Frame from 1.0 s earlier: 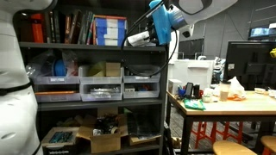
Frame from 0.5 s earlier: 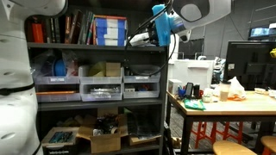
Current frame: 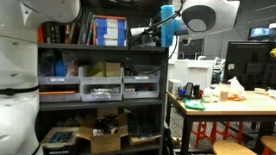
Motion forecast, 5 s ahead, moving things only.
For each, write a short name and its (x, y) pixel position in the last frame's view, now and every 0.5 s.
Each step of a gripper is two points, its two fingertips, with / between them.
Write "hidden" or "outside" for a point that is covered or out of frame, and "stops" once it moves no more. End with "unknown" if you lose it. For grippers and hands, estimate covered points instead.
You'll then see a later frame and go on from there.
small white box: (141, 31) (139, 32) (137, 32) (135, 33) (134, 35) (135, 36) (136, 41) (134, 44) stops
gripper: (145, 34)/(145, 29) (147, 31)/(147, 26) (142, 32)/(142, 27) (137, 36)/(137, 31) (136, 38)/(137, 34) (137, 39)/(137, 34) (139, 47)/(137, 38) (136, 52)/(133, 43) (133, 50)/(131, 42) (131, 47)/(128, 41) (132, 46)/(128, 42)

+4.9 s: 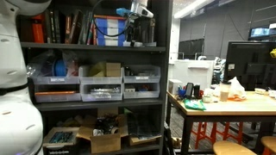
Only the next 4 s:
small white box: (133, 44) (135, 43) (136, 43) (136, 41) (137, 39) (136, 41) (135, 42) stops
gripper: (131, 46)/(128, 42) (135, 46)/(131, 42) (134, 42)/(130, 36) (133, 37)/(128, 29) (133, 34)/(127, 23) (132, 38)/(128, 27) (131, 42)/(129, 30) (129, 42)/(127, 30) (128, 39)/(125, 28)

